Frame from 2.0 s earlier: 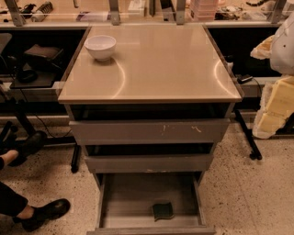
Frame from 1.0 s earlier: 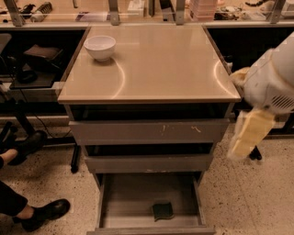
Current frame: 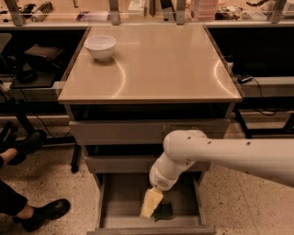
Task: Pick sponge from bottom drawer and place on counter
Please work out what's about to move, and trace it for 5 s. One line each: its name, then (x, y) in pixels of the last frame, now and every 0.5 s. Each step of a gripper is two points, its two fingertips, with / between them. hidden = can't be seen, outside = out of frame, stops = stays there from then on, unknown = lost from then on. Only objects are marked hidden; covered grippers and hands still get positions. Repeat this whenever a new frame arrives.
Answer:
robot gripper with yellow fingers: (145, 216)/(153, 172) (141, 217)/(152, 176) (148, 213)/(159, 174) (160, 206)/(171, 170) (163, 204)/(174, 168) (162, 206)/(174, 174) (163, 208)/(177, 181) (163, 209)/(176, 182) (161, 212)/(173, 186) (159, 214)/(170, 190) (158, 218)/(169, 196)

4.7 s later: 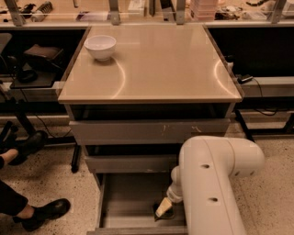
robot gripper with yellow fingers: (158, 215)/(169, 192) (158, 219)/(169, 198) (162, 216)/(174, 197) (165, 212)/(179, 195) (161, 215)/(176, 199) (157, 217)/(173, 203) (154, 216)/(171, 204) (153, 214)/(171, 204) (152, 215)/(171, 205) (150, 215)/(170, 206) (148, 216)/(170, 207)

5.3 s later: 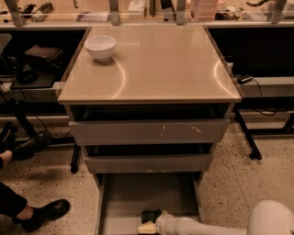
robot gripper with yellow fingers: (139, 230)/(162, 212) (134, 225)/(160, 209) (133, 226)/(159, 209) (131, 223)/(158, 206) (131, 222)/(159, 207) (132, 223)/(159, 207) (131, 227)/(159, 209) (132, 225)/(159, 209) (137, 219)/(158, 209) (139, 218)/(158, 208) (141, 214)/(161, 206)

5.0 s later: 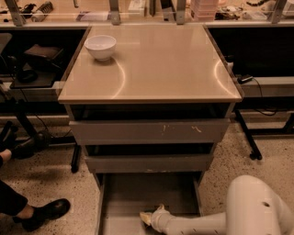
green and yellow sponge: (153, 218) (160, 209) (170, 204) (178, 199) (178, 187) (176, 163) (170, 127) (175, 89) (177, 76) (177, 66) (168, 73)
robot gripper with yellow fingers: (141, 214)/(161, 206) (148, 205)/(167, 195) (158, 199)/(177, 189) (165, 195)/(185, 185) (165, 182)/(186, 173) (163, 158)/(186, 148) (155, 121)/(182, 111) (156, 82)/(189, 71) (160, 69)/(191, 61) (161, 58)/(189, 53) (152, 66)/(179, 61)

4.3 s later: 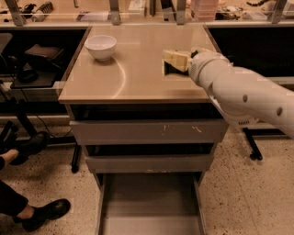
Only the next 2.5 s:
green and yellow sponge: (180, 64) (171, 71) (161, 78) (155, 83) (156, 84) (158, 84)
robot gripper with yellow fingers: (164, 55)/(193, 50) (155, 63)/(182, 59) (146, 72)/(172, 67) (140, 77)/(164, 72) (141, 76)/(165, 71) (142, 75)/(166, 71)

